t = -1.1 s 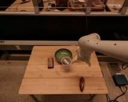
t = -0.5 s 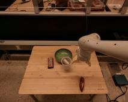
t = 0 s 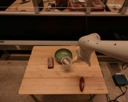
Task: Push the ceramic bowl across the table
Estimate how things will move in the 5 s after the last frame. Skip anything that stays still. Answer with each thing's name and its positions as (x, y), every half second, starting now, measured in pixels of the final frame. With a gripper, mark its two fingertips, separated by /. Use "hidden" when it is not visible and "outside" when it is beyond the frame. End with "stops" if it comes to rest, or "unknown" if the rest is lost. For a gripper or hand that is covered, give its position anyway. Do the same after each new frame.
robot's right gripper: (87, 65)/(72, 63) (87, 65)/(72, 63) (87, 65)/(72, 63) (87, 65)/(72, 63) (76, 53)/(61, 52) (72, 49)/(57, 48) (69, 51)/(55, 50) (65, 52)/(53, 51) (61, 54)/(57, 54) (59, 55)/(58, 55) (57, 56)/(57, 56)

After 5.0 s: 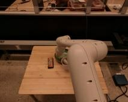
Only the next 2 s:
green ceramic bowl: (63, 56) (62, 56) (59, 56) (53, 56) (49, 56)
wrapped candy bar: (51, 63) (51, 63) (50, 63) (48, 65) (46, 66)
robot's right gripper: (57, 56)/(57, 56) (55, 57)/(55, 57) (51, 56)/(51, 55) (45, 56)/(45, 56) (39, 58)/(39, 58)

